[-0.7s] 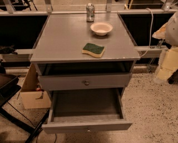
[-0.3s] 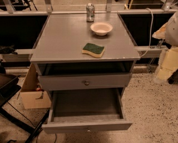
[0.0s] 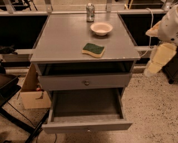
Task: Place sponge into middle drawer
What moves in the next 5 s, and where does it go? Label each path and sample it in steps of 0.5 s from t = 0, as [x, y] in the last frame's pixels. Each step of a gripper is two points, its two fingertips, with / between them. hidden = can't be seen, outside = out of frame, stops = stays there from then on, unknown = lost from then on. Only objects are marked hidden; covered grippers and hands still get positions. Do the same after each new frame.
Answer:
green and yellow sponge: [93, 50] [93, 50] [93, 50] [93, 50] [94, 50] [94, 49] [94, 49] [105, 51] [115, 53] [124, 62] [129, 87]
robot gripper: [147, 74]/[146, 33] [124, 66]/[129, 34] [109, 60]/[116, 34] [99, 56]/[107, 34] [96, 54]/[101, 39] [95, 53]/[98, 44] [94, 53]/[97, 44] [105, 55]/[108, 45] [116, 58]/[119, 46] [125, 68]/[128, 55] [130, 94]/[131, 80]

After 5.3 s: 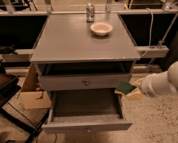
green and yellow sponge: [128, 90] [125, 89] [114, 96] [105, 101] [99, 104] [96, 107] [93, 108] [94, 110] [94, 111] stops
robot gripper: [128, 97]/[130, 84] [125, 96]/[128, 83] [115, 102]/[118, 89] [106, 107]/[109, 96] [100, 109]/[103, 99] [96, 112]/[99, 103] [94, 113]/[98, 105] [93, 114]/[99, 104] [92, 115]/[100, 103] [92, 118]/[104, 100] [96, 119]/[108, 99]

